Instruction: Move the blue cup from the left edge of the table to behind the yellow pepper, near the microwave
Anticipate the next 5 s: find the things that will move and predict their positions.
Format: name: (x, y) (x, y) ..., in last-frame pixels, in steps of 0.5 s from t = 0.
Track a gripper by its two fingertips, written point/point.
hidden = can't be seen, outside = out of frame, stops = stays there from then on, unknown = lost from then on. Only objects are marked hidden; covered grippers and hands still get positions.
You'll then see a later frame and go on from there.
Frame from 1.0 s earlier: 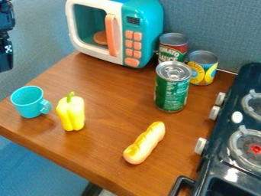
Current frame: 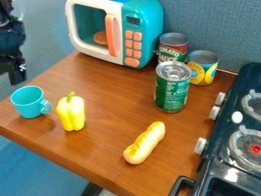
blue cup: (30, 102) (30, 102) (30, 102) (30, 102) (31, 101) (35, 89) (48, 72) (69, 62) (73, 68) (71, 71) (71, 71)
black robot gripper: (18, 83)/(0, 77) (22, 90)/(4, 82) (26, 97)/(9, 87) (27, 102)/(11, 93) (24, 100)/(14, 94) (26, 86)/(20, 82) (40, 69)/(33, 65) (60, 60)/(54, 57) (64, 66)/(57, 63) (64, 72)/(52, 70) (46, 69)/(32, 65)

